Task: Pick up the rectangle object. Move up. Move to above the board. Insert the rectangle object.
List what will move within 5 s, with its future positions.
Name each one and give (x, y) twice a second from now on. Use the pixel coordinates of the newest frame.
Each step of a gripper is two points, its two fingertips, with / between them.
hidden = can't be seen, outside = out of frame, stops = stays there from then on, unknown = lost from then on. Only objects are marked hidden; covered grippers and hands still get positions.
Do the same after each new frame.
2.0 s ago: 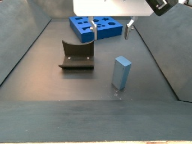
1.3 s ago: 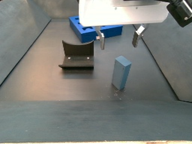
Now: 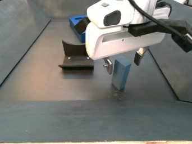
light blue rectangular block: (121, 73) (121, 73) (128, 71) (128, 71) (128, 70) (126, 67) (124, 64) (124, 54) (125, 42) (128, 27) (129, 11)
robot gripper: (110, 74)/(136, 65) (109, 77)/(136, 67) (123, 79)/(132, 75) (123, 79)/(132, 75) (123, 78)/(132, 75) (121, 75)/(130, 71) (119, 72)/(128, 69) (119, 62)/(129, 59) (120, 51)/(130, 48) (123, 35)/(133, 33) (124, 16)/(135, 16)

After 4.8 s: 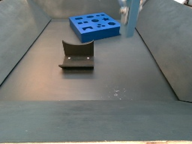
light blue rectangular block: (130, 16) (128, 2) (119, 1) (112, 1) (108, 0) (108, 0) (108, 1) (108, 1) (104, 1) (98, 1) (94, 1)
robot gripper: (124, 24)/(135, 23) (123, 4)/(134, 5) outside outside outside outside (105, 1)/(112, 1) (105, 2)/(111, 2) (101, 2)/(106, 3) (96, 2)/(100, 3) (92, 1)/(96, 2)

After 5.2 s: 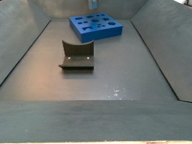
light blue rectangular block: (93, 1) (93, 1) (93, 1) (89, 1) (84, 3) (79, 4) (75, 7) (77, 9) (78, 9) (79, 9) (77, 9)
robot gripper: (91, 1)/(94, 2) (92, 1)/(95, 3) (92, 2)/(94, 4) (88, 2)/(90, 4) (83, 4)/(85, 6) (78, 5)/(80, 8) (75, 9)/(76, 11) (76, 11)/(77, 13) (77, 11)/(79, 13) (78, 10)/(79, 13) (76, 11)/(78, 13)

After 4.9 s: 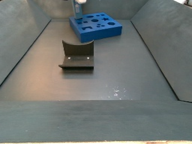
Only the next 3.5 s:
robot gripper: (76, 11)/(78, 13) (76, 11)/(77, 13) (78, 10)/(80, 12) (77, 9)/(78, 11) (78, 10)/(79, 12) (78, 10)/(79, 12) (77, 11)/(78, 13) (78, 14)/(79, 17)

